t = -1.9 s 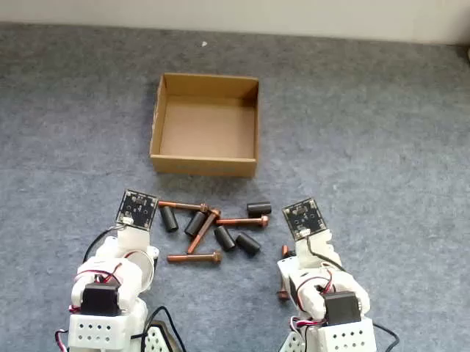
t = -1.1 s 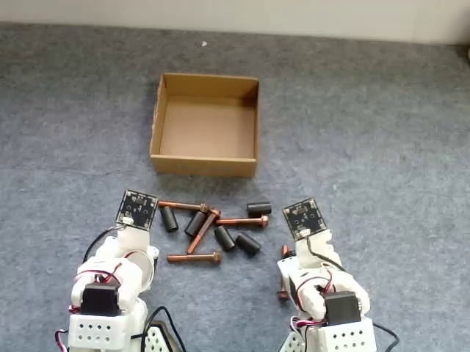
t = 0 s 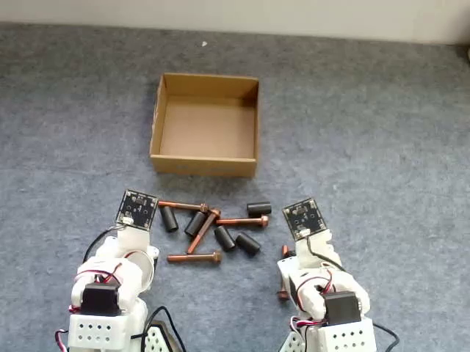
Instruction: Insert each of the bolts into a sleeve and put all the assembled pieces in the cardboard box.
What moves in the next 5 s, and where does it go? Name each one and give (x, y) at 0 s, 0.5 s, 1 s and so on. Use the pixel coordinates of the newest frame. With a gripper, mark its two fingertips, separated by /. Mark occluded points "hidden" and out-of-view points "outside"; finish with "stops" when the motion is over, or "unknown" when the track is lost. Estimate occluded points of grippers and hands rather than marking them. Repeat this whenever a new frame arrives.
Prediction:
black cylindrical sleeve: (225, 238) (225, 238) (225, 238) hidden hidden hidden (256, 201) (297, 191) (317, 186) stops
left gripper: (137, 248)/(145, 249) (130, 227)/(139, 230) (126, 227)/(135, 229) (119, 225)/(128, 227) (117, 225)/(126, 227) (117, 225)/(126, 227) (126, 200)/(136, 205) (162, 214)/(172, 227) (189, 238)/(197, 256) (198, 252)/(202, 264) (187, 218)/(193, 227)
right gripper: (294, 252)/(303, 249) (308, 230)/(318, 230) (287, 220)/(301, 216) (239, 233)/(256, 222) (221, 241)/(239, 230) (221, 242)/(234, 234) (245, 213)/(257, 207) (290, 192)/(305, 191) (308, 186)/(325, 189) stops

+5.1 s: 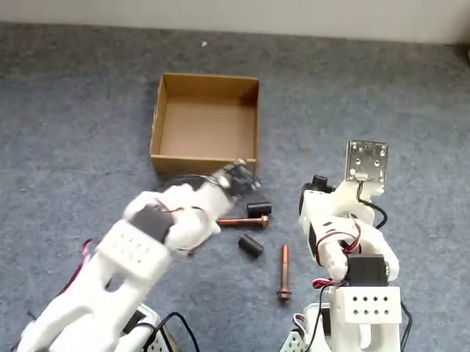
black cylindrical sleeve: (319, 186) (280, 190) (239, 194) (208, 199) (209, 197) (211, 197) (227, 194) (224, 159) (214, 123) (224, 128) hidden
copper bolt: hidden (193, 176) (177, 155) (184, 161) (197, 175) (210, 189) (230, 192) (226, 159) (216, 126) (225, 132) hidden
left gripper: (184, 208)/(191, 218) (185, 168)/(200, 172) (167, 147)/(184, 147) (163, 151)/(184, 150) (180, 162)/(199, 162) (189, 177)/(211, 187) (150, 185)/(179, 194) (111, 196)/(140, 199) (103, 206)/(131, 208) stops
right gripper: (310, 186)/(327, 189) (271, 192)/(289, 189) (230, 199)/(248, 188) (199, 204)/(216, 186) (201, 203)/(216, 184) (205, 203)/(221, 182) (219, 196)/(237, 179) (216, 161)/(232, 152) (207, 128)/(222, 122) (217, 133)/(231, 128) (231, 134)/(251, 128)

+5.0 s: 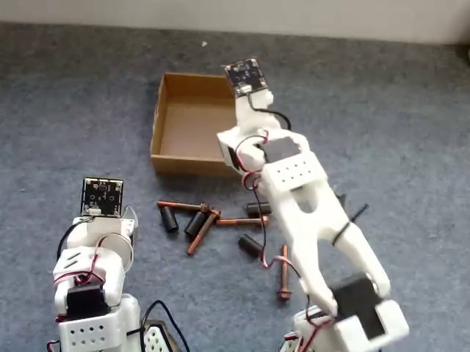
black cylindrical sleeve: (250, 246) (250, 246) hidden hidden hidden (304, 191) (329, 185) (354, 179) (369, 176) stops
left gripper: (103, 206)/(131, 208) (103, 206)/(131, 208) (103, 206)/(131, 208) (103, 206)/(131, 208) (112, 203)/(141, 209) (142, 199)/(169, 211) (182, 202)/(202, 218) (222, 204)/(235, 224) (248, 210)/(256, 232) (252, 209)/(256, 219) (228, 190)/(234, 199)
right gripper: (231, 134)/(251, 128) (238, 205)/(257, 195) (241, 243)/(260, 231) (243, 250)/(259, 240) (262, 228)/(275, 222) (297, 194)/(312, 193) (321, 187)/(336, 190) (345, 180)/(361, 186) (359, 175)/(375, 184) stops

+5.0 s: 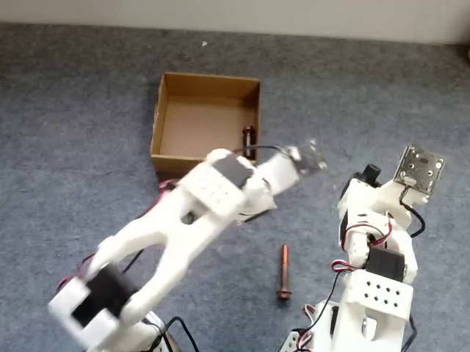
black cylindrical sleeve: (369, 176) (325, 181) (281, 187) (240, 199) (230, 203) (227, 205) (224, 208) (226, 210) (228, 208) (230, 207) (229, 201)
copper bolt: hidden hidden (203, 152) (202, 151) (203, 156) (204, 163) (206, 169) (218, 181) (218, 181) (220, 181) (223, 185)
left gripper: (228, 190)/(234, 199) (213, 168)/(224, 174) (197, 146)/(214, 148) (192, 139)/(210, 140) (191, 144)/(210, 144) (190, 150)/(210, 150) (189, 157)/(210, 155) (203, 166)/(222, 168) (203, 166)/(223, 168) (204, 166)/(224, 169) (210, 171)/(230, 174)
right gripper: (359, 175)/(375, 183) (315, 184)/(332, 185) (272, 192)/(289, 187) (231, 205)/(248, 192) (221, 210)/(238, 195) (219, 212)/(235, 197) (216, 214)/(232, 199) (217, 218)/(233, 201) (219, 215)/(233, 197) (221, 215)/(234, 196) (222, 209)/(237, 189)

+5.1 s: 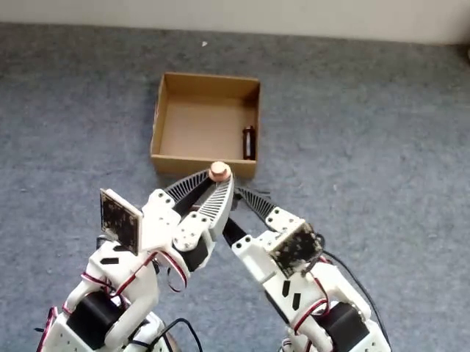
black cylindrical sleeve: (229, 199) (239, 195) (245, 189) (226, 159) (215, 133) (223, 142) (230, 142) hidden hidden (230, 142) (230, 142)
copper bolt: (224, 186) (237, 187) (246, 185) (228, 159) (216, 136) (225, 145) (232, 146) (232, 146) hidden hidden hidden
left gripper: (211, 172)/(231, 175) (177, 172)/(194, 174) (134, 176)/(152, 178) (87, 191)/(115, 192) (84, 193)/(112, 193) (81, 194)/(109, 194) stops
right gripper: (222, 208)/(237, 188) (230, 199)/(247, 182) (234, 189)/(253, 175) (218, 163)/(235, 153) (208, 138)/(223, 131) (218, 145)/(233, 138) (230, 140)/(250, 133) (245, 189)/(263, 179) (251, 203)/(269, 193) stops

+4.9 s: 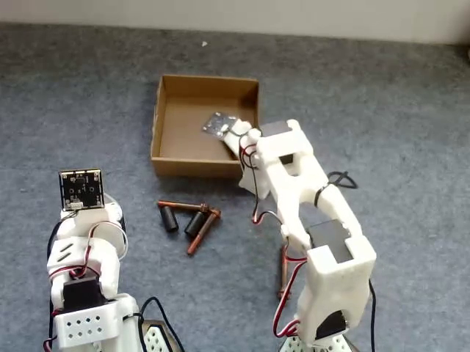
black cylindrical sleeve: hidden hidden hidden hidden (288, 188) (299, 184) (303, 182) (304, 182) (305, 181) (306, 180) (282, 188)
copper bolt: (204, 231) (204, 231) (204, 231) (204, 231) (204, 231) (204, 231) (204, 231) (205, 230) hidden hidden (202, 175)
left gripper: (80, 194)/(109, 194) (80, 194)/(109, 194) (80, 194)/(109, 194) (86, 193)/(114, 196) (118, 195)/(145, 203) (163, 206)/(184, 218) (190, 213)/(206, 224) (205, 217)/(217, 224) (197, 207)/(208, 213) (189, 197)/(199, 203) (198, 164)/(213, 169)
right gripper: (253, 201)/(272, 191) (257, 201)/(269, 194) (254, 207)/(267, 200) (266, 204)/(279, 198) (281, 193)/(296, 190) (291, 188)/(306, 186) (296, 185)/(310, 185) (297, 185)/(311, 185) (297, 183)/(313, 183) (297, 181)/(314, 181) (273, 190)/(292, 187)

